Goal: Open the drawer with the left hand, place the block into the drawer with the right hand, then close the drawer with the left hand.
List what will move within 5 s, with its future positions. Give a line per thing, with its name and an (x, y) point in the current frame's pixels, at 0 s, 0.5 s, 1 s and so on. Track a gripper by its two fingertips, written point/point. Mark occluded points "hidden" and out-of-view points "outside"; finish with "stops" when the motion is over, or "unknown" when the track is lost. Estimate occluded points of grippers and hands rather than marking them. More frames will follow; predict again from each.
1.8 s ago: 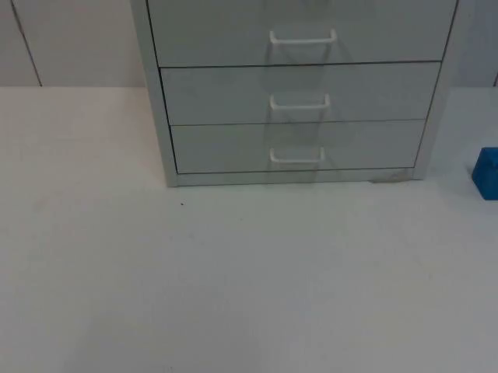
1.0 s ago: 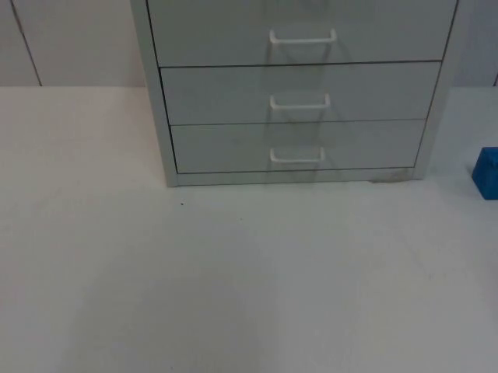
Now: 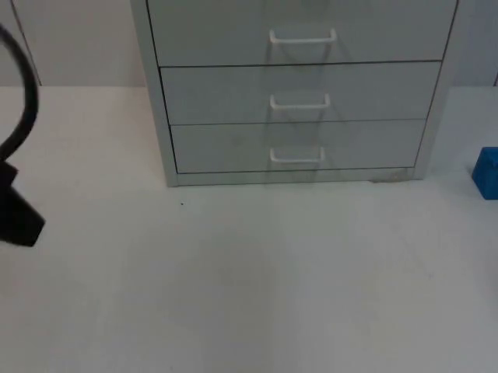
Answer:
gray drawer with white handle: (298, 146) (298, 146) (298, 146) (298, 146) (298, 146) (298, 146) (298, 146) (299, 153) (307, 189) (306, 195) (306, 194)
robot's left gripper: outside/(16, 240) (187, 161)/(204, 188) (262, 181)/(269, 223) (301, 169)/(306, 208) (302, 173)/(304, 206) (310, 166)/(310, 201) (303, 157)/(303, 191) (294, 189)/(294, 192) (309, 268)/(309, 272) (312, 278)/(311, 312) (316, 222)/(319, 299)

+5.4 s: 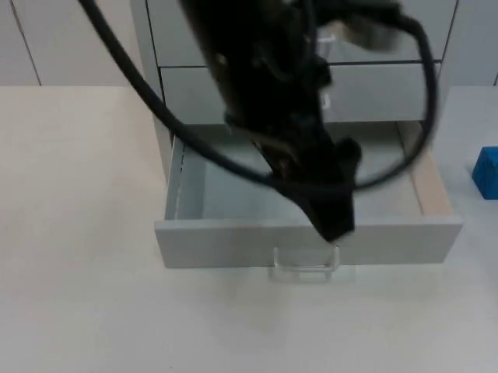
robot's left gripper: (299, 184)/(337, 234) (112, 149)/(172, 165) outside outside outside outside outside outside outside stops
robot's right gripper: outside outside outside outside outside outside outside outside (496, 178)/outside outside outside

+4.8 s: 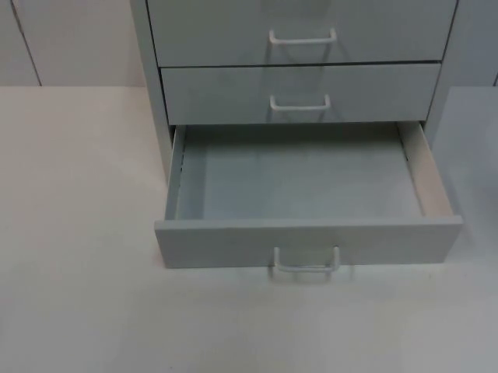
blue block: hidden (454, 134) (352, 148) (320, 181) stops
robot's left gripper: outside outside outside outside outside outside outside outside outside outside (67, 97)/(67, 97)
robot's right gripper: outside (450, 136)/(493, 130) (336, 156)/(372, 150) (304, 191)/(338, 186) (310, 130)/(357, 127) (360, 169)/(413, 158) (391, 194)/(443, 179) outside outside outside outside

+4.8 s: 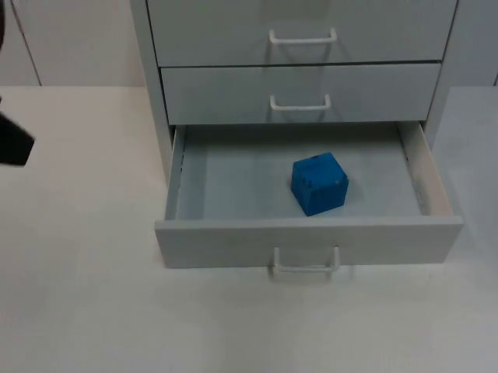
gray drawer with white handle: (307, 194) (307, 194) (307, 194) (307, 194) (307, 194) (305, 183) (304, 172) (301, 162) (298, 151) stops
blue block: (319, 184) (319, 184) (319, 184) (319, 184) (319, 184) (317, 168) (314, 151) hidden hidden hidden hidden
robot's left gripper: (11, 160)/(11, 160) (119, 128)/(119, 128) (238, 220)/(238, 220) (267, 287)/(267, 287) (293, 270)/(293, 270) (259, 248)/(259, 248) (280, 197)/(280, 197) (266, 166)/(266, 166) (258, 155)/(258, 155) (245, 170)/(245, 170) (293, 235)/(293, 235)

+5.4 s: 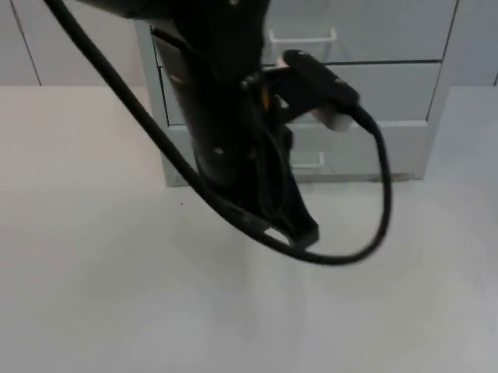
robot's left gripper: (259, 230)/(259, 230) (52, 212)/(52, 212) outside outside outside stops

